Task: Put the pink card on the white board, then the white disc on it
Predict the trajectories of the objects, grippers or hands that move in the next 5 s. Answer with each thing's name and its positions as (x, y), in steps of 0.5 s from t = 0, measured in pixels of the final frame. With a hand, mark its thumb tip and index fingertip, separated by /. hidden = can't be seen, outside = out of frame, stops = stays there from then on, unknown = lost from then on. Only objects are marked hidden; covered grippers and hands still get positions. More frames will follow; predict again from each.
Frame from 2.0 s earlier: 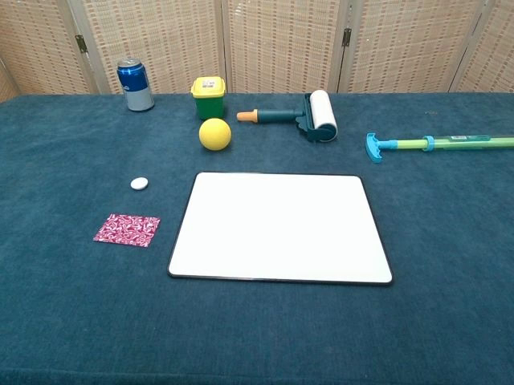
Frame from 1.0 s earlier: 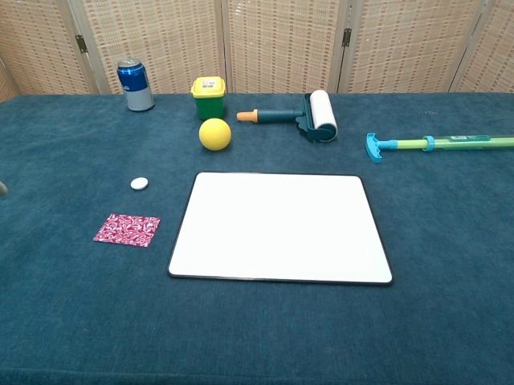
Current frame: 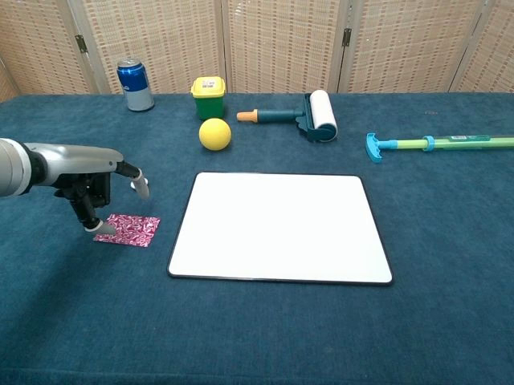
pink patterned card: (127, 230) (127, 230) (127, 230) (127, 230) (127, 230) (127, 230) (128, 229) (126, 227) (127, 220) (176, 200) (259, 222)
robot hand: (114, 231)/(147, 197) (108, 230)/(141, 193) (116, 248)/(149, 207) (124, 245)/(153, 207) (123, 247)/(149, 210) (123, 248)/(147, 213) (125, 245)/(146, 213) (124, 241)/(142, 213) (124, 234)/(144, 206) (177, 213)/(186, 192) (261, 233)/(269, 213)

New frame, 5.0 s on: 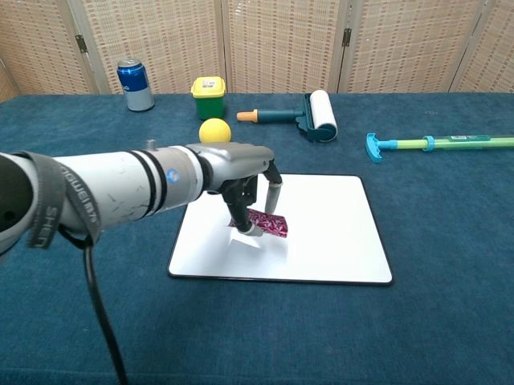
pink patterned card: (259, 222) (291, 216) (298, 221) stops
small white disc: hidden hidden hidden (139, 184) (139, 184) (139, 184) (139, 184) (139, 184) (142, 181) (176, 180) (250, 184)
robot hand: (261, 233)/(269, 213) (292, 227)/(303, 207) (297, 227)/(324, 180) (220, 187)/(233, 164) (166, 186)/(177, 168) (145, 188)/(156, 171) (137, 191)/(147, 175) (136, 193)/(144, 177) (141, 192)/(146, 176) (175, 192)/(180, 174) (247, 198)/(254, 177)

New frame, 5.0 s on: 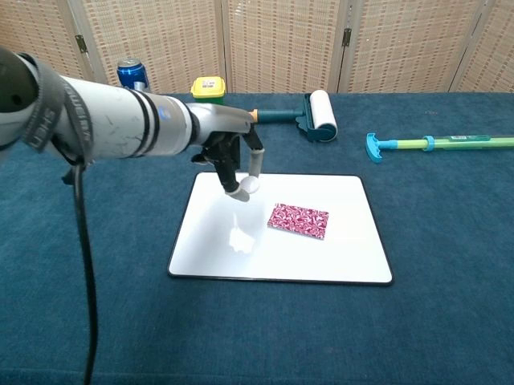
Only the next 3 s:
small white disc: (250, 184) (292, 204) (306, 209) (305, 219) stops
robot hand: (247, 198)/(254, 177) (290, 217)/(295, 197) (304, 221)/(308, 201) (308, 225)/(318, 197) (301, 197)/(319, 166) (81, 176)/(126, 102) outside

